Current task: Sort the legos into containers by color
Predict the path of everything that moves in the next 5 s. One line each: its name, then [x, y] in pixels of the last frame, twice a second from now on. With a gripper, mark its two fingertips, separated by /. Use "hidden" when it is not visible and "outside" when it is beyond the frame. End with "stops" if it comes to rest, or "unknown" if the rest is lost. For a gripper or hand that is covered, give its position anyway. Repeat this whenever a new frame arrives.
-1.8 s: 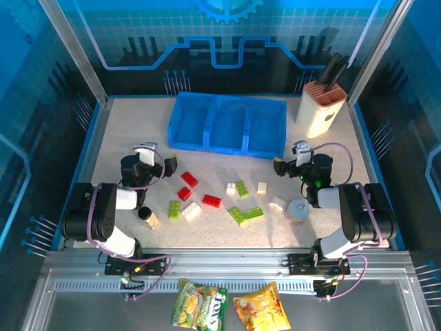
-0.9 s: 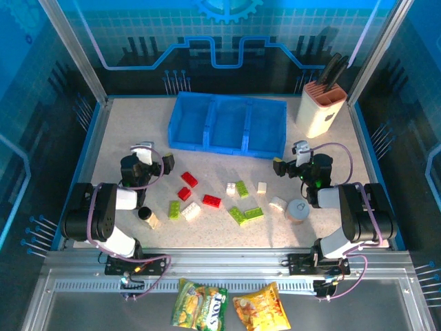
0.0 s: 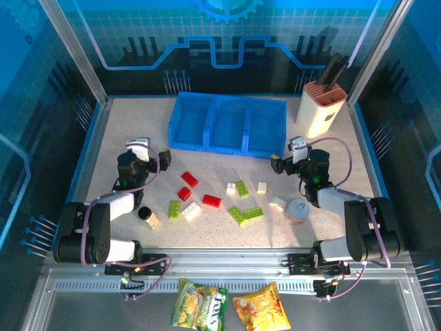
robot's left gripper: [144, 148]/[166, 149] [148, 139]/[170, 137] [151, 145]/[172, 141] [150, 152]/[172, 152] [150, 151]/[172, 151] stops
robot's right gripper: [274, 156]/[295, 147] [268, 152]/[283, 148] [257, 176]/[271, 175] [257, 184]/[270, 184] [243, 193]/[255, 191] [213, 201]/[225, 193] [217, 206]/[222, 192] [213, 208]/[218, 195] [214, 207]/[217, 198] [214, 204]/[217, 198] [218, 187]/[221, 182]

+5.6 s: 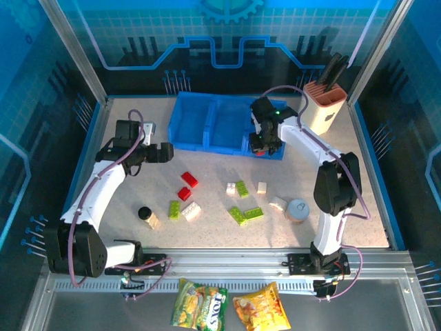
long red lego brick: [259, 148] [261, 138] [263, 135] [263, 135] [263, 135] [263, 135] [263, 135] hidden hidden hidden hidden
robot's left gripper: [146, 150]/[170, 151] [146, 150]/[169, 150] [146, 150]/[169, 150] [146, 150]/[169, 150] [146, 150]/[169, 150] [153, 156]/[175, 156] [168, 163]/[188, 164] [181, 185]/[197, 187] [184, 207]/[198, 209] [185, 209]/[198, 212] [188, 214]/[198, 217]
robot's right gripper: [256, 150]/[262, 150] [258, 138]/[264, 138] [261, 137]/[267, 137] [260, 134]/[268, 134] [261, 130]/[270, 130] [258, 135]/[267, 134] [261, 153]/[270, 152] [262, 169]/[271, 167] stops

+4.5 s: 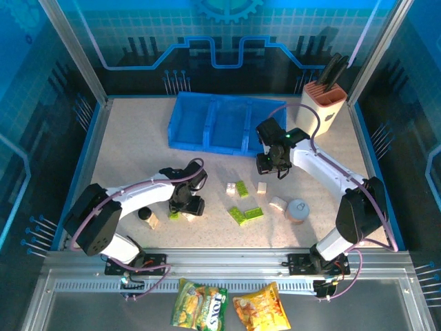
long white lego brick: [192, 211] [193, 212] [196, 210] hidden hidden hidden hidden hidden hidden [194, 128] [194, 128]
robot's left gripper: [185, 209]/[198, 212] [188, 214]/[198, 217] [192, 212]/[199, 215] [200, 190]/[207, 192] [200, 154]/[207, 156] [193, 130]/[200, 131] [190, 126]/[197, 127] stops
robot's right gripper: [263, 170]/[273, 168] [263, 170]/[273, 168] [264, 169]/[274, 168] [264, 169]/[274, 168] [267, 171]/[276, 169] [269, 172]/[279, 171] [270, 174]/[280, 173] [272, 178]/[282, 176] stops

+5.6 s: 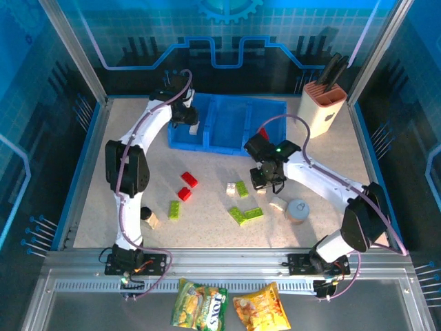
robot's left gripper: [183, 120]/[193, 121] [171, 136]/[181, 137] [153, 147]/[164, 147] [153, 157]/[164, 157] stops
robot's right gripper: [259, 184]/[268, 182] [248, 187]/[257, 185] [240, 189]/[250, 186] [238, 193]/[247, 190] [237, 194]/[247, 190] [238, 193]/[248, 190] [240, 197]/[249, 193] [241, 195]/[248, 193] [239, 182]/[246, 180] [229, 161]/[235, 160] [226, 142]/[232, 143]

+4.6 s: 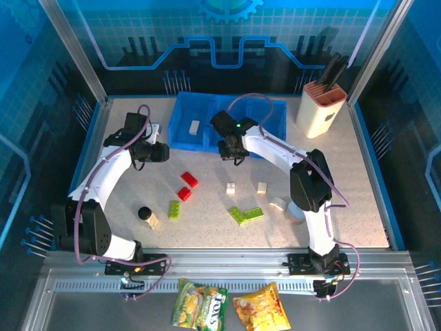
robot's left gripper: [156, 154]/[166, 154] [156, 154]/[166, 154] [156, 154]/[166, 154] [156, 154]/[166, 154] [157, 154]/[167, 154] [159, 156]/[169, 156] [169, 162]/[181, 163] [175, 172]/[189, 172] [179, 182]/[195, 178] [187, 182]/[201, 179] [193, 181]/[205, 179]
robot's right gripper: [228, 156]/[234, 156] [225, 141]/[231, 141] [225, 140]/[231, 141] [224, 139]/[233, 139] [221, 130]/[231, 129] [224, 147]/[234, 145] [237, 167]/[247, 164] [242, 172]/[252, 169] [244, 172]/[253, 170] [247, 172]/[256, 169] [250, 173]/[259, 170]

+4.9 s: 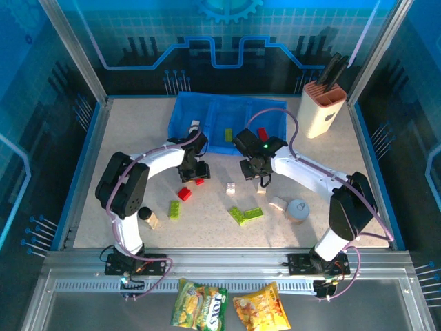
red lego brick: [196, 177] [198, 176] [198, 176] hidden [228, 143] [264, 134] hidden hidden hidden hidden [275, 144]
robot's left gripper: [193, 180]/[205, 178] [194, 179]/[204, 179] [195, 177]/[202, 177] [200, 170]/[207, 170] [224, 153]/[231, 154] [257, 143]/[265, 145] [269, 138]/[276, 140] [270, 144]/[277, 147] [270, 144]/[279, 147] [272, 134]/[282, 138] [245, 130]/[255, 133]
robot's right gripper: [250, 173]/[259, 171] [251, 172]/[260, 170] [251, 172]/[260, 170] [255, 170]/[263, 168] [284, 168]/[293, 168] [295, 168]/[304, 169] [301, 169]/[311, 170] [302, 170]/[312, 171] [301, 170]/[311, 171] [296, 170]/[305, 171] [278, 173]/[288, 173]

